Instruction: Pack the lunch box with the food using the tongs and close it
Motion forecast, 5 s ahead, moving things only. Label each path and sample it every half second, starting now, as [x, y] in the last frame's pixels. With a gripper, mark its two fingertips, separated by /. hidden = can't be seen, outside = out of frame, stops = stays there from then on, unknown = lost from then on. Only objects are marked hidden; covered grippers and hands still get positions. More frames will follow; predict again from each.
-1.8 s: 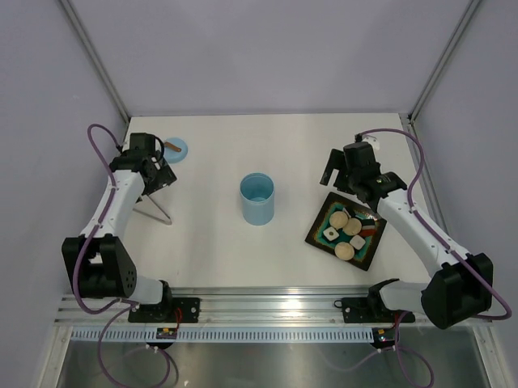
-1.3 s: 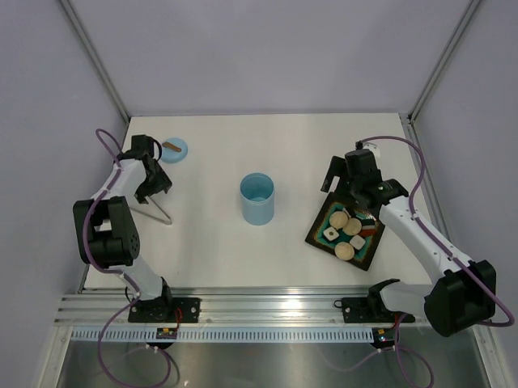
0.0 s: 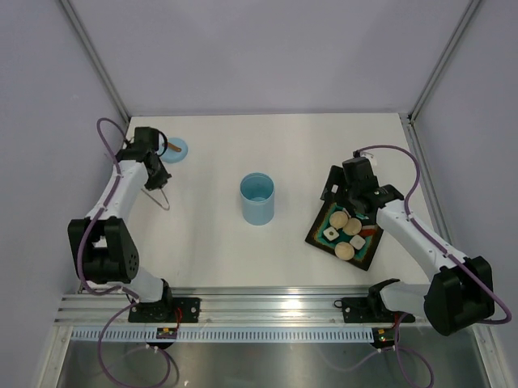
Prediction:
metal tongs: [146, 187] [167, 151] [205, 129] [257, 120] [287, 126] [294, 134] [295, 148] [295, 158] [295, 162] stops
robot's left gripper: [160, 186]/[161, 186] [189, 144]/[190, 144] [217, 143]/[217, 143] [269, 138]/[270, 138] [295, 147]/[295, 147] [304, 149]/[305, 149] [303, 165]/[303, 165] [295, 171]/[313, 172] [278, 123]/[307, 127] [195, 158]/[225, 152] [186, 175]/[216, 167]
robot's right gripper: [324, 194]/[349, 202] [333, 187]/[359, 197] [336, 186]/[363, 196] [359, 177]/[386, 192] [365, 180]/[391, 197] [369, 186]/[395, 204] [364, 190]/[390, 208] [359, 192]/[385, 209] [337, 186]/[364, 197] [297, 170]/[322, 174] [285, 175]/[308, 177]

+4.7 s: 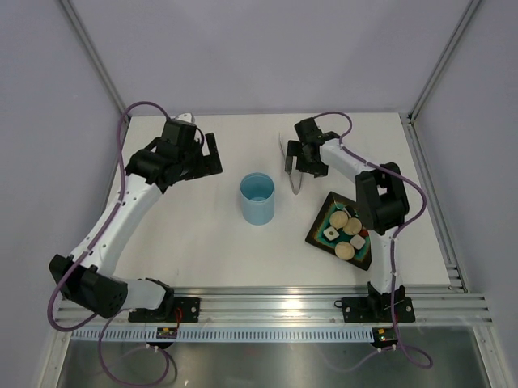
metal tongs: [295, 162] [295, 162] [300, 157] [312, 160] [349, 202] [352, 226] [349, 231] [348, 228] [346, 229] [347, 230] [346, 215]
round tan biscuit: [338, 219] [338, 219] [338, 219] [338, 219] [338, 219] [338, 219] [338, 219] [338, 219] [338, 219] [338, 218] [333, 203]
robot's left gripper: [190, 173]/[220, 166] [187, 177]/[217, 169] [189, 180]/[218, 172] [183, 181]/[212, 173] [183, 185]/[212, 178] [186, 186]/[215, 179] [187, 186]/[216, 178] [189, 187]/[217, 179] [191, 188]/[219, 181] [193, 191]/[220, 185] [210, 195]/[235, 187]
robot's right gripper: [290, 173]/[314, 176] [285, 172]/[308, 173] [295, 169]/[297, 169] [313, 153]/[316, 153] [347, 206]/[351, 207] [347, 224]/[353, 227] [343, 230]/[354, 234] [341, 229]/[355, 234] [340, 230]/[357, 236] [342, 233]/[355, 237] [344, 223]/[354, 227]

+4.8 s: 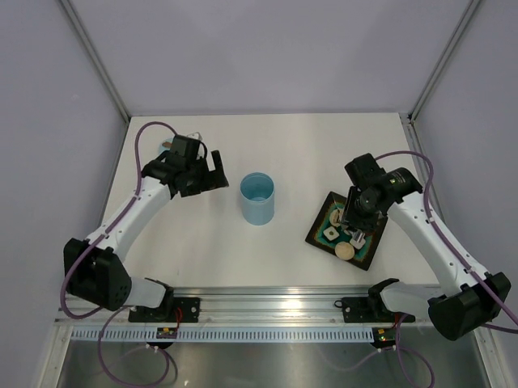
metal tongs: [347, 226] [344, 204] [333, 188] [316, 190] [312, 199] [310, 198] [339, 209] [352, 222] [346, 232] [343, 236] [342, 238]
blue cylindrical lunch box: [257, 199] [262, 199] [270, 199] stops
round tan biscuit: [338, 217] [326, 187] [304, 166] [279, 170] [278, 185] [272, 205] stops
robot's left gripper: [201, 191]/[227, 184] [215, 197]/[239, 190] [228, 204]/[252, 197] [229, 200]/[254, 194] [218, 195]/[244, 188] [215, 196]/[240, 189] [210, 195]/[236, 188] [203, 196]/[229, 189] [204, 197]/[230, 190] stops
robot's right gripper: [344, 229]/[355, 232] [344, 212]/[353, 215] [327, 190]/[335, 192] [311, 194]/[319, 195] [308, 204]/[315, 205] [304, 201]/[316, 203] [342, 198]/[347, 199] [349, 227]/[356, 230] [338, 235]/[351, 238] [335, 237]/[353, 240] [333, 241]/[351, 243]

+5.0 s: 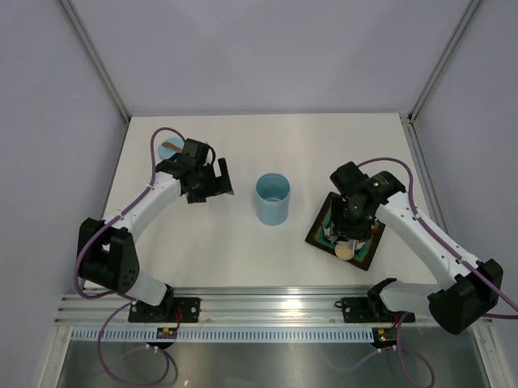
metal tongs: [342, 238] [341, 234] [333, 212] [318, 193] [304, 191] [309, 191] [328, 187] [343, 201] [341, 218] [341, 223] [342, 219]
white sushi roll with dark centre: [331, 234] [329, 230] [317, 200] [292, 176] [278, 177] [273, 188] [271, 201] stops
robot's right gripper: [333, 241]/[351, 243] [335, 237]/[347, 238] [334, 211]/[346, 212] [318, 193]/[329, 194] [295, 197]/[306, 197] [294, 199]/[309, 198] [318, 190]/[323, 190] [340, 201]/[346, 202] [333, 220]/[343, 223] [333, 228]/[344, 231] [336, 220]/[350, 223]

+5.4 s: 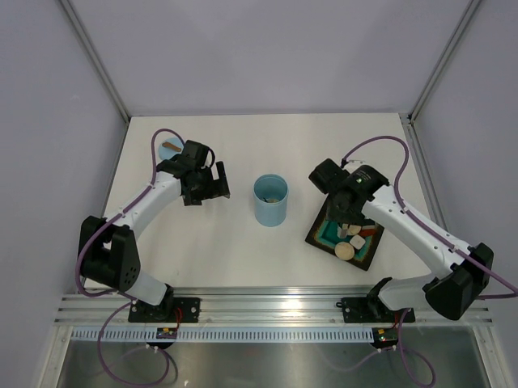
metal tongs: [342, 214] [345, 219] [347, 223] [347, 222] [347, 222] [345, 210] [342, 195] [318, 193] [294, 196] [294, 196] [321, 193]
sushi piece with black band: hidden hidden hidden hidden hidden hidden [333, 176] [301, 179] [270, 183] [275, 195] [277, 197]
robot's right gripper: [337, 219]/[353, 222] [341, 222]/[359, 224] [340, 228]/[358, 229] [341, 231]/[358, 231] [342, 228]/[356, 228] [341, 220]/[351, 220] [339, 203]/[349, 204] [314, 190]/[324, 189] [291, 201]/[300, 199] [288, 202]/[301, 199] [308, 193]/[315, 192]

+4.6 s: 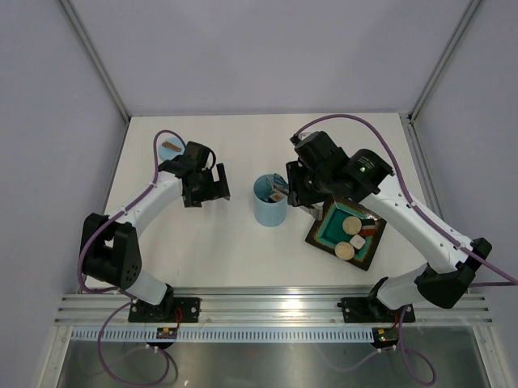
metal tongs: [294, 196] [326, 192] [339, 210] [347, 225] [352, 232] [354, 238] [354, 240] [353, 239] [346, 220] [328, 213] [310, 207]
round tan biscuit: [351, 226] [351, 226] [351, 226] hidden hidden [351, 226] [352, 226] [351, 222] [338, 201] [309, 195] [281, 190]
robot's right gripper: [289, 201]/[301, 198] [316, 192]/[322, 191] [336, 215]/[342, 217] [338, 226]/[349, 229] [349, 230]/[361, 235] [348, 236]/[363, 244] [348, 243]/[362, 251] [350, 245]/[359, 249] [344, 219]/[353, 222] [330, 203]/[338, 204] [305, 210]/[313, 209]

